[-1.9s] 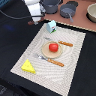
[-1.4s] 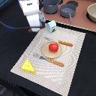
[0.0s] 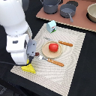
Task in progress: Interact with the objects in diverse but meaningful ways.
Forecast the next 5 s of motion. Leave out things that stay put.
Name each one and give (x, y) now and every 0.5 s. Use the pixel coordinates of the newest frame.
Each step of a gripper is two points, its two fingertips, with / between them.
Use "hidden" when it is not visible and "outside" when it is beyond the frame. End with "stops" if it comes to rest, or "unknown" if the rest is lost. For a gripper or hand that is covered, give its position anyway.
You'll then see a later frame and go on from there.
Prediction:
brown sausage: (30, 56) (30, 56) (32, 58) (38, 62) (44, 67) (48, 70) hidden hidden (51, 72) stops
gripper: (29, 55)/(30, 53) (28, 54)/(29, 52) (31, 58)/(31, 55) (37, 62)/(37, 60) (42, 67)/(43, 64) (47, 71)/(47, 68) (50, 72)/(50, 69) (52, 73)/(52, 57) (49, 63)/(50, 46) (58, 51)/(58, 36) (64, 42)/(66, 29)

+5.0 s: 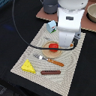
gripper: (64, 42)/(66, 29) (61, 44)/(63, 32) (58, 48)/(60, 36) (56, 49)/(59, 37) (54, 51)/(57, 39) (52, 53)/(56, 42) (52, 54)/(55, 42) (54, 51)/(56, 44) (57, 50)/(58, 44) (65, 42)/(66, 34) (69, 26)/(71, 19)

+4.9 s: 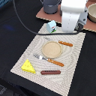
red tomato: hidden (65, 19) (61, 11) (57, 7) (54, 4) (51, 3) (49, 1) (50, 2) (52, 4) (54, 4) (55, 3)
gripper: (69, 28)/(71, 21) (66, 21)/(68, 14) (63, 11)/(64, 5) (60, 3)/outside (56, 4)/outside (53, 3)/outside outside outside outside outside outside

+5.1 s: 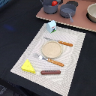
light blue milk carton: (51, 27) (51, 27) (51, 27) (51, 27) (51, 27) (51, 27) (52, 27) (53, 26) (54, 25) (50, 23) (43, 26)
gripper: outside (57, 8)/(63, 1) (53, 12)/(62, 7) (51, 17)/(60, 12) (50, 24)/(59, 19) (49, 28)/(57, 23) (48, 27)/(57, 22) (50, 26)/(55, 23) (52, 25)/(58, 22) (47, 20)/(54, 17) (39, 24)/(46, 22)

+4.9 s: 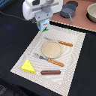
light blue milk carton: (44, 24) (38, 32) (33, 40) (30, 43) (30, 43) (30, 43) (30, 43) (30, 43) (30, 43) hidden hidden
gripper: (40, 22)/(48, 20) (31, 34)/(39, 31) (26, 41)/(34, 39) (25, 42)/(37, 38) (20, 39)/(33, 35) (11, 46)/(25, 40) (7, 55)/(21, 46) (11, 56)/(24, 46) (15, 59)/(28, 49) (17, 65)/(30, 54) (21, 65)/(32, 55)

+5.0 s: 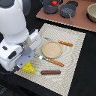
yellow cheese wedge: (28, 67) (28, 67) (28, 67) (28, 67) (28, 67) (28, 67) (28, 67) (28, 67) (29, 67) (30, 64) (34, 58)
gripper: (21, 65)/(32, 55) (20, 68)/(31, 57) (20, 68)/(31, 58) (20, 69)/(31, 59) (23, 71)/(34, 60) (24, 71)/(35, 60) (24, 71)/(35, 60) (23, 70)/(33, 60) (22, 71)/(33, 61) (24, 69)/(31, 62) (21, 72)/(30, 64)

